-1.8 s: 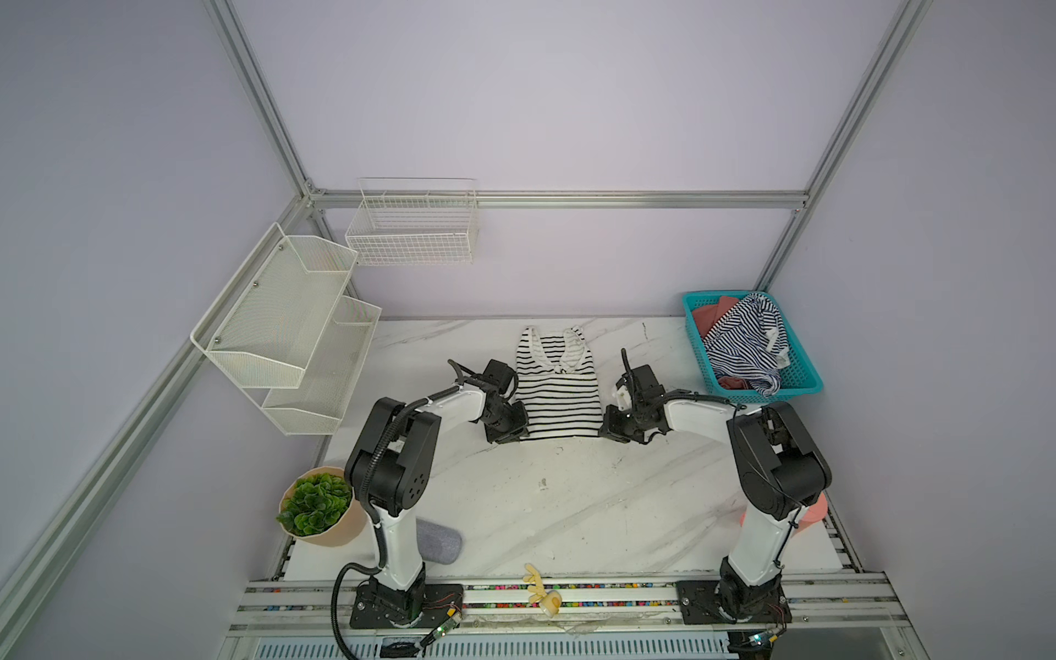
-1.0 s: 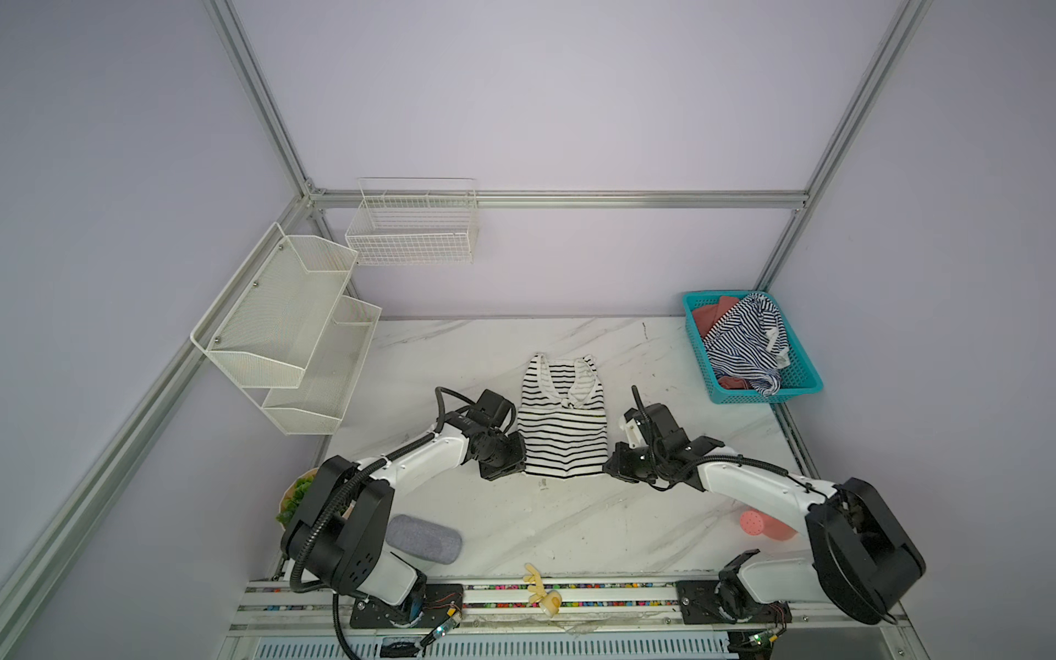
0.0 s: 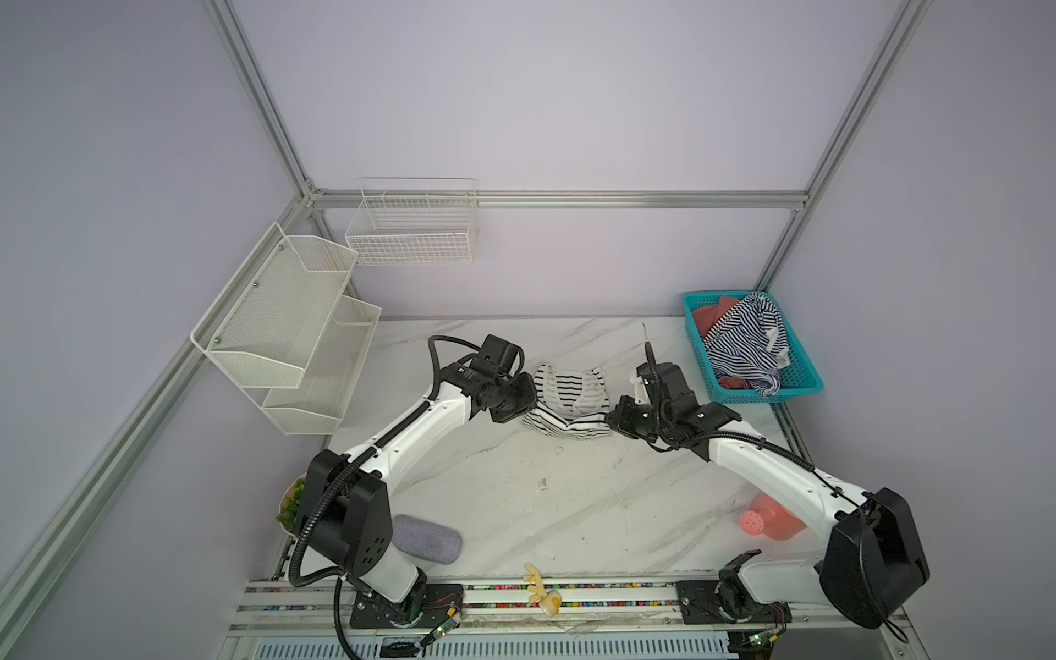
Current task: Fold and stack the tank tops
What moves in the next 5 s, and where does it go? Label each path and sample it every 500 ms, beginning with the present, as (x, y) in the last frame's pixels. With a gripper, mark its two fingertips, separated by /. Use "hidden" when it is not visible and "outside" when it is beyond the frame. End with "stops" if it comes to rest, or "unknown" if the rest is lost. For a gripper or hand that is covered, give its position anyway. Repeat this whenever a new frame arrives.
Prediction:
white tank top with black stripes: (571, 404) (573, 393) (569, 388) stops
left gripper: (538, 404)/(535, 409) (541, 378)/(538, 383) (536, 358)/(533, 363) (553, 354)/(548, 361) (571, 350)/(563, 359) (571, 347)/(563, 357) (547, 344)/(539, 355) (529, 326)/(522, 336) (531, 359)/(521, 368) (550, 376)/(528, 393) (550, 379)/(529, 393)
right gripper: (604, 417)/(607, 422) (610, 383)/(614, 388) (606, 363)/(609, 368) (593, 362)/(597, 369) (580, 362)/(586, 370) (574, 361)/(581, 372) (576, 360)/(584, 373) (585, 341)/(592, 356) (591, 348)/(599, 362) (594, 357)/(603, 370) (604, 375)/(616, 387)

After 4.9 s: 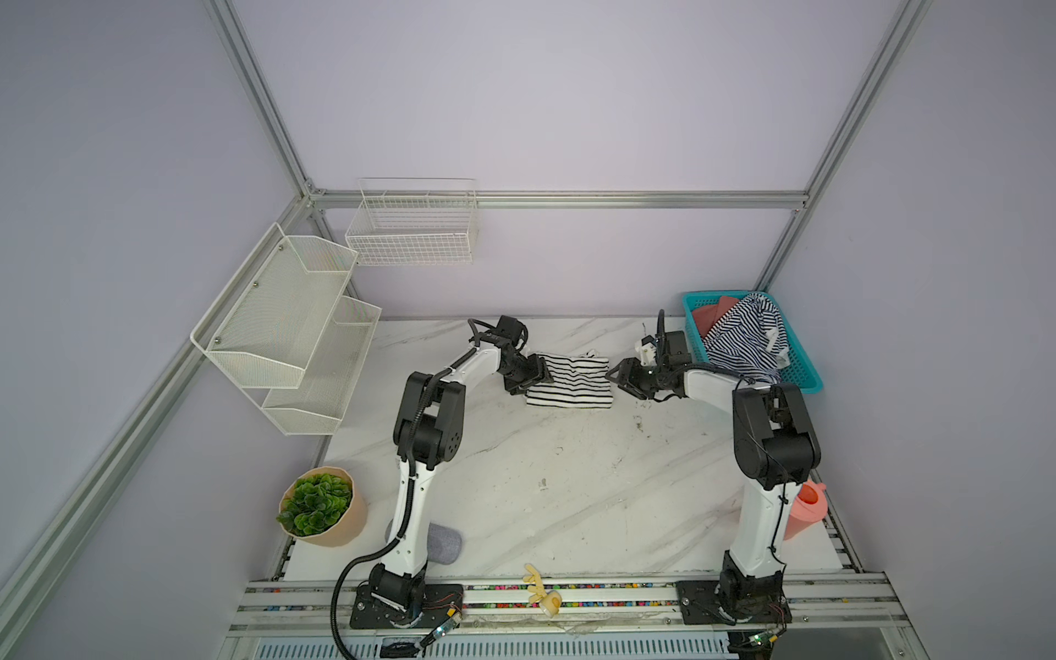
white tank top with black stripes: (569, 381) (573, 380) (546, 376) (502, 372) (462, 373) (433, 367) (429, 366) (429, 366) (429, 366) (421, 362) (411, 356)
left gripper: (551, 378)/(528, 393) (545, 383)/(534, 391) (515, 381)/(509, 387) (473, 378)/(467, 383) (437, 379)/(431, 384) (411, 371)/(404, 376) (411, 359)/(399, 364) (431, 348)/(415, 356) (445, 363)/(425, 373) (442, 365)/(423, 373) (435, 359)/(416, 367)
right gripper: (606, 375)/(617, 386) (597, 380)/(610, 391) (597, 383)/(610, 394) (601, 386)/(614, 397) (601, 388)/(614, 399) (602, 391)/(615, 401) (606, 387)/(619, 398) (606, 394)/(619, 404) stops

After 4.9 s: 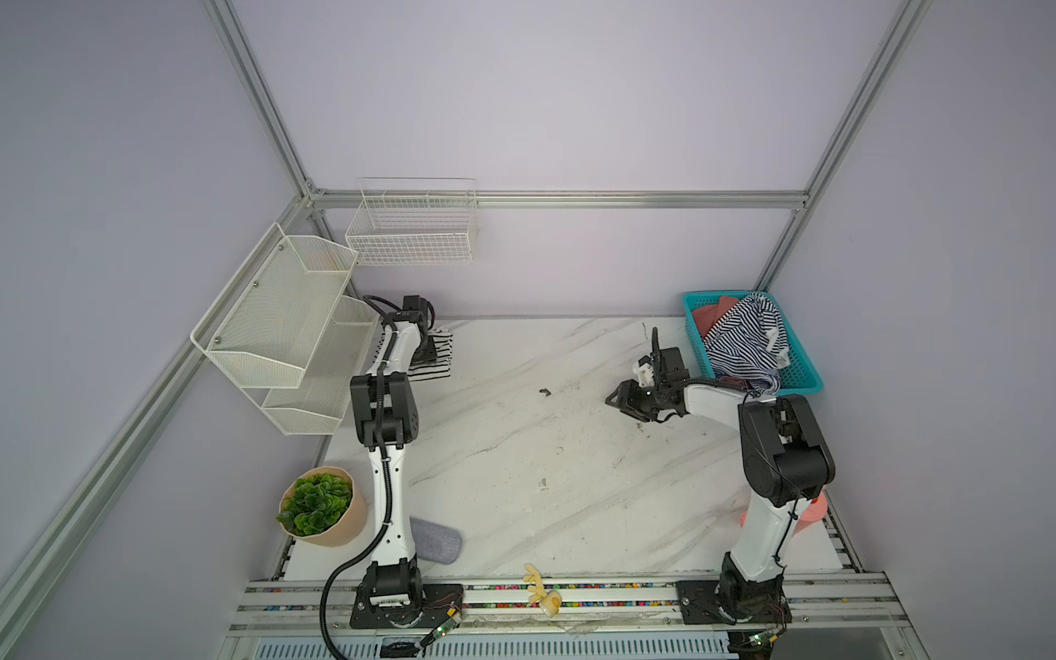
navy striped tank top: (747, 343) (747, 343) (747, 343) (747, 343) (747, 343) (747, 343) (741, 340) (726, 333) (689, 317) (602, 348) (575, 380)
left gripper: (436, 360)/(417, 368) (432, 357)/(414, 366) (463, 361)/(448, 370) (517, 370)/(508, 380) (580, 395)/(575, 407) (607, 418)/(602, 430) (610, 422)/(605, 434) (605, 413)/(600, 425) (594, 395)/(590, 408) (562, 378)/(559, 392) (546, 398)/(540, 411)
right gripper: (606, 399)/(619, 409) (606, 396)/(619, 406) (640, 375)/(652, 386) (697, 344)/(706, 356) (738, 336)/(747, 348) (745, 356)/(752, 365) (740, 347)/(745, 354) (722, 299)/(726, 306) (699, 242)/(702, 249) (626, 297)/(629, 304) (594, 376)/(598, 383)

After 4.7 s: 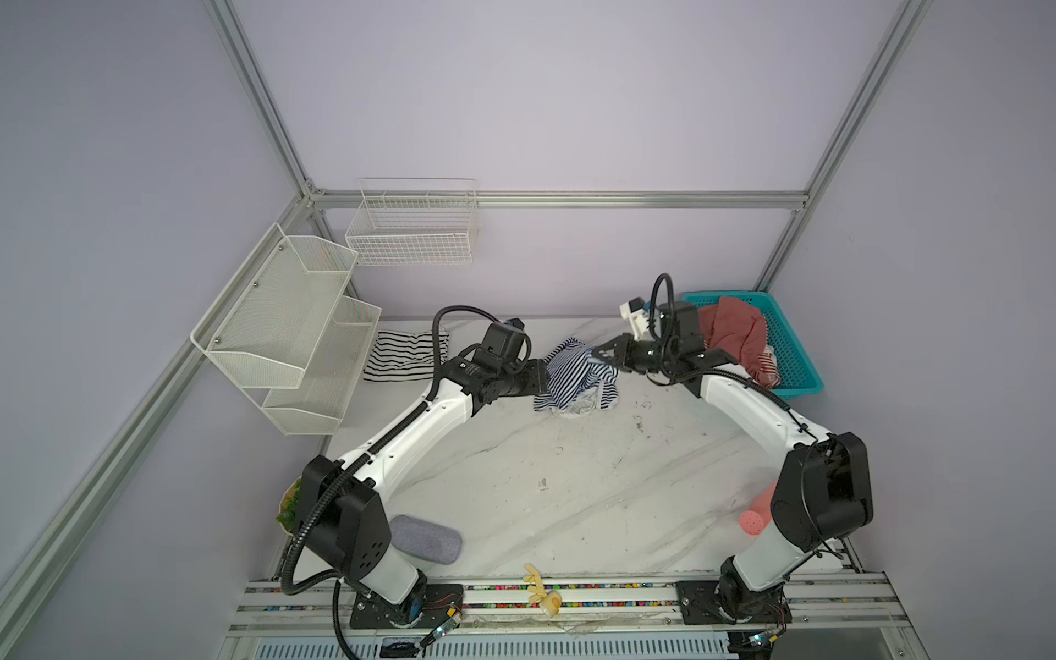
navy striped tank top: (576, 376) (574, 383) (606, 340) (590, 361) (574, 383) (564, 396) (564, 398) (556, 384) (581, 366) (609, 371) (573, 422)
left gripper: (549, 378)/(546, 393) (543, 411)/(536, 422) (528, 393)/(525, 406) (536, 410)/(529, 421) (543, 427)/(534, 436) (547, 437)/(537, 444) (546, 436)/(540, 441) (530, 398)/(526, 404) (530, 378)/(528, 384) (554, 399)/(552, 405) (530, 429)/(525, 438)
right gripper: (591, 348)/(594, 356) (596, 394)/(601, 401) (615, 251)/(619, 257) (615, 302)/(619, 311) (615, 352)/(620, 365) (615, 390)/(620, 402) (615, 408)/(619, 414) (632, 358)/(634, 365) (665, 317)/(667, 323) (661, 285)/(663, 292) (581, 339)/(585, 346)

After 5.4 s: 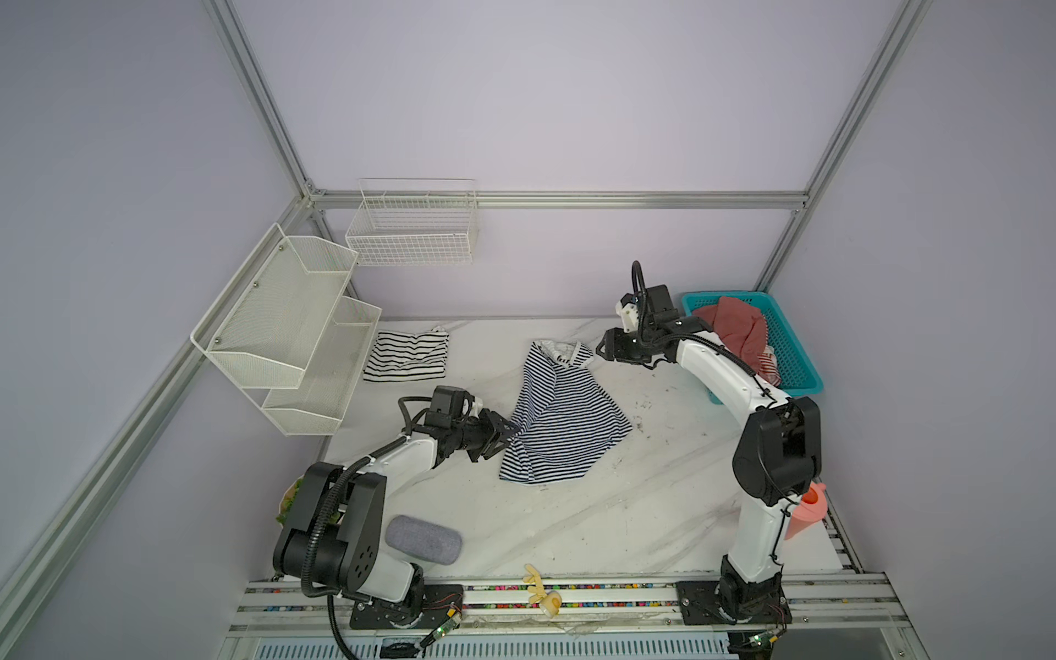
left gripper: (520, 427)/(508, 446) (517, 454)/(502, 469) (518, 465)/(504, 476) (521, 464)/(510, 472) (524, 461)/(518, 466) (512, 438)/(508, 444) (500, 438)/(497, 445) stops
right gripper: (596, 346)/(602, 358) (612, 394)/(618, 406) (620, 414)/(624, 425) (621, 416)/(625, 425) (623, 413)/(626, 419) (616, 365)/(619, 371) (598, 363)/(604, 374) (599, 406)/(609, 415) (595, 413)/(603, 422) (574, 381)/(579, 388) (528, 414)/(533, 422)

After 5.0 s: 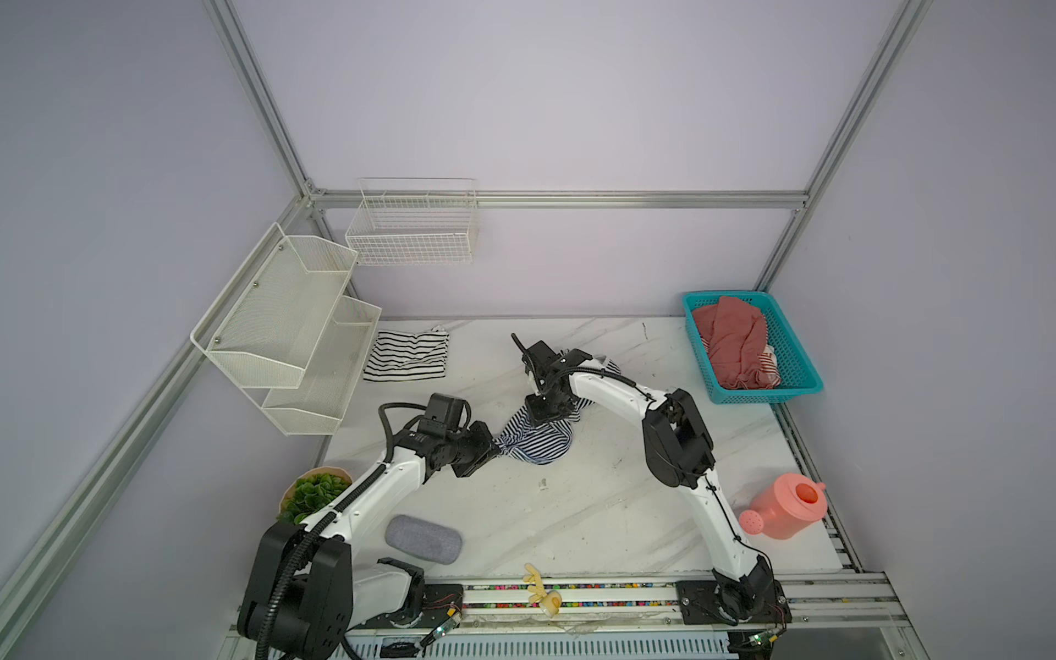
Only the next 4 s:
left gripper: (502, 446)/(498, 450) (502, 447)/(498, 452) (503, 449)/(500, 454) (503, 450)/(500, 455) (502, 452)/(499, 457) (502, 453)/(498, 458) (502, 454)/(498, 459) (497, 433)/(494, 438) (492, 408)/(488, 413)
right gripper: (528, 414)/(533, 422) (569, 401)/(576, 413) (579, 414)/(587, 422) (573, 406)/(581, 414) (566, 402)/(575, 410) (562, 401)/(572, 409) (562, 401)/(568, 407) (579, 386)/(583, 392) (599, 368)/(602, 375)

